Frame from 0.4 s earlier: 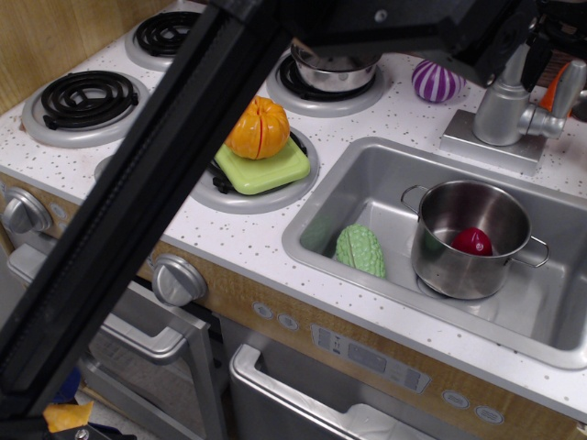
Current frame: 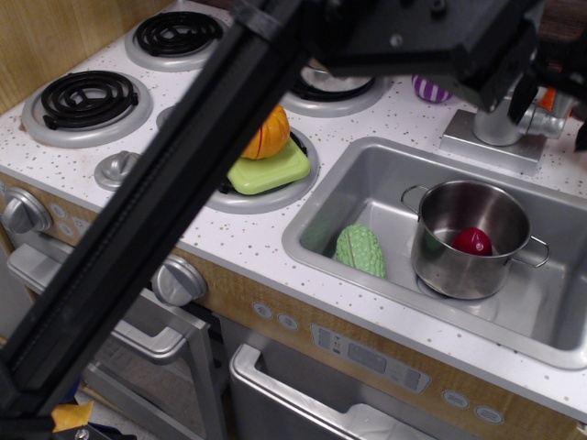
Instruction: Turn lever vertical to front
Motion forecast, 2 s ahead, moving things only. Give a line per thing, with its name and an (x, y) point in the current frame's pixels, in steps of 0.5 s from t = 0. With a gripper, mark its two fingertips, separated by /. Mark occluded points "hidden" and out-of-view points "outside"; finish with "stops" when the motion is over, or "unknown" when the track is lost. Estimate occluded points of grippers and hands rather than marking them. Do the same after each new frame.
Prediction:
black robot gripper: (513, 122)/(578, 151) (552, 93)/(585, 105) (571, 78)/(585, 92) (565, 77)/(585, 90) (553, 93)/(583, 105)

